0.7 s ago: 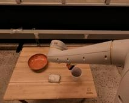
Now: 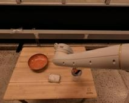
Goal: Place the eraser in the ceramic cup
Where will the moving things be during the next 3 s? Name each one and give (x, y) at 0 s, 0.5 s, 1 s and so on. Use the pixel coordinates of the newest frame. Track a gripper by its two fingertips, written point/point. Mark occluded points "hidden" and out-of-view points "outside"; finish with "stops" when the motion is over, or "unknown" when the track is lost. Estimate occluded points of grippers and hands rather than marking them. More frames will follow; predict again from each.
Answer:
robot's right gripper: (81, 65)/(82, 65) (80, 63)/(82, 68) (79, 59)/(85, 72) (77, 59)/(84, 72) (75, 57)/(83, 70) (79, 53)/(86, 66) (88, 53)/(94, 67)

